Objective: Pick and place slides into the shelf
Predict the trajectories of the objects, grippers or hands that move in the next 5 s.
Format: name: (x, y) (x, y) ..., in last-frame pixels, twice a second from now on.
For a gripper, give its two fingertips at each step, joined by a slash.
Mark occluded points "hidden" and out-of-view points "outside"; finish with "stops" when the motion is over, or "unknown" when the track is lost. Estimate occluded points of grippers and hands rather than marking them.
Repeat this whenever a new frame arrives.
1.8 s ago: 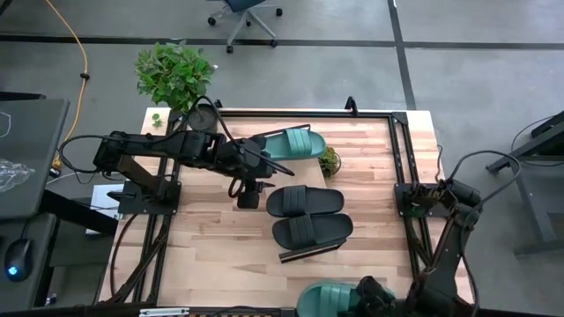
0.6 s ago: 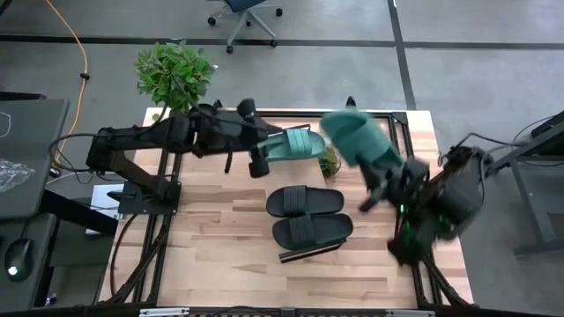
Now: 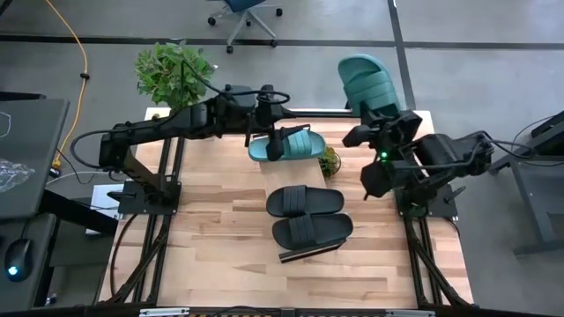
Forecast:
teal slide sandal: (370, 93) (347, 95) (326, 38) (329, 21) (331, 4) (323, 11) (315, 17) (308, 22) (301, 27) stops
robot's left gripper: (299, 115)/(302, 126) (298, 116)/(300, 128) (303, 109)/(305, 120) (296, 56)/(303, 67) (294, 46)/(301, 57) (290, 46)/(297, 56) (291, 46)/(301, 63) (294, 48)/(305, 71) (295, 49)/(304, 68) (296, 53)/(299, 59) (295, 51)/(297, 56)
robot's right gripper: (365, 102)/(365, 102) (342, 103)/(342, 103) (323, 58)/(323, 58) (329, 30)/(329, 30) (340, 16)/(340, 16) (332, 22)/(332, 22) (334, 29)/(334, 29) (319, 38)/(319, 38) (313, 41)/(313, 41) stops

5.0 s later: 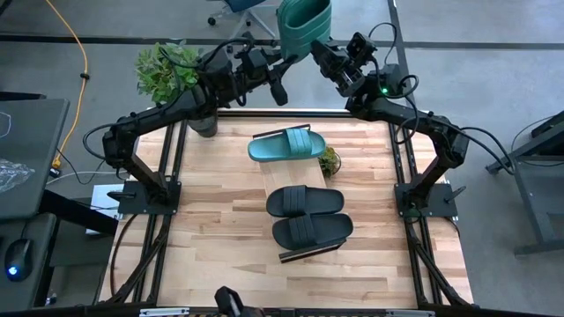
teal slide sandal: (303, 25) (301, 24) (287, 9) (292, 22) (289, 55) (283, 87) (282, 110) (284, 121) stops
robot's left gripper: (295, 51)/(297, 56) (290, 41)/(293, 45) (276, 23)/(280, 27) (264, 26)/(267, 31) (258, 67)/(259, 71) (252, 102)/(252, 105) (251, 121)/(251, 124) (251, 125)/(251, 129) stops
robot's right gripper: (315, 42)/(314, 41) (318, 40)/(313, 35) (303, 49)/(298, 44) (296, 78)/(296, 73) (331, 87)/(333, 81) (342, 95)/(344, 88) (334, 107)/(336, 98) (324, 126)/(325, 111) (329, 125)/(329, 110) (327, 123)/(328, 109) (315, 121)/(318, 108)

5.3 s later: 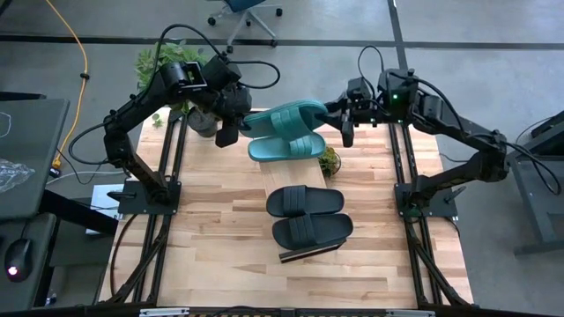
teal slide sandal: (285, 120) (285, 117) (303, 133) (312, 124) (308, 132) (291, 135) (308, 151) (310, 159) (312, 167) (305, 170) (306, 169)
robot's left gripper: (250, 125)/(250, 129) (250, 116)/(250, 122) (251, 96)/(252, 108) (250, 94)/(252, 108) (250, 95)/(252, 108) (250, 95)/(252, 109) (251, 96)/(253, 109) (251, 96)/(253, 110) stops
robot's right gripper: (316, 116)/(317, 109) (318, 112)/(319, 111) (334, 122)/(334, 122) (347, 118)/(347, 118) (344, 128)/(345, 127) (329, 135)/(330, 135) (344, 153)/(344, 153) (345, 165)/(346, 165) (346, 166)/(346, 166) (336, 170)/(337, 171) (337, 167)/(337, 167)

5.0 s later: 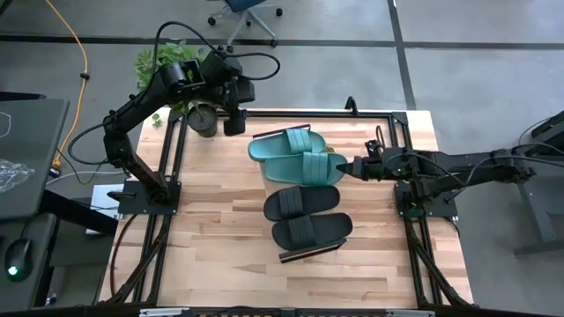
teal slide sandal: (306, 169) (305, 168) (304, 171) (304, 172) (305, 172) (298, 173) (295, 173) stops
robot's right gripper: (337, 167)/(337, 167) (337, 166)/(337, 166) (336, 173)/(336, 173) (336, 173)/(336, 173) (337, 171)/(338, 171) (330, 172)/(330, 172) (327, 172)/(327, 172) (327, 173)/(327, 173) (323, 172)/(324, 172) (323, 170)/(326, 171) (324, 166)/(329, 170)

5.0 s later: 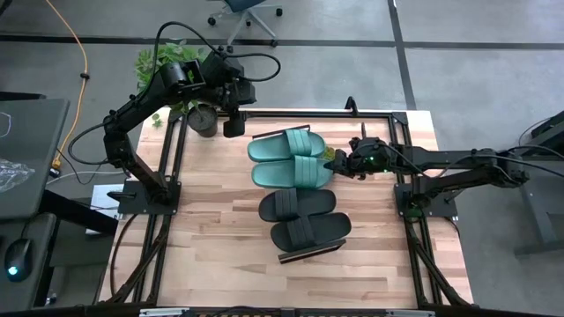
robot's left gripper: (255, 102)/(255, 116) (253, 102)/(253, 115) (233, 105)/(233, 106) (240, 131)/(240, 131) (234, 150)/(234, 150) (230, 167)/(230, 167) (227, 170)/(227, 170) (230, 169)/(230, 169) (230, 171)/(230, 171) (231, 179)/(231, 179) (228, 180)/(228, 180)
robot's right gripper: (324, 166)/(329, 170) (349, 154)/(352, 156) (368, 148)/(367, 146) (369, 161)/(369, 161) (391, 154)/(391, 154) (378, 152)/(378, 152) (366, 159)/(366, 159) stops

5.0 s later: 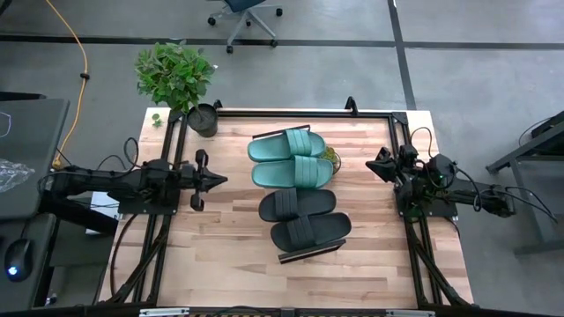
robot's right gripper: (365, 164)/(365, 164) (375, 164)/(375, 164) (369, 161)/(369, 161) (368, 161)/(368, 161) (360, 158)/(360, 158) (354, 169)/(354, 169) stops

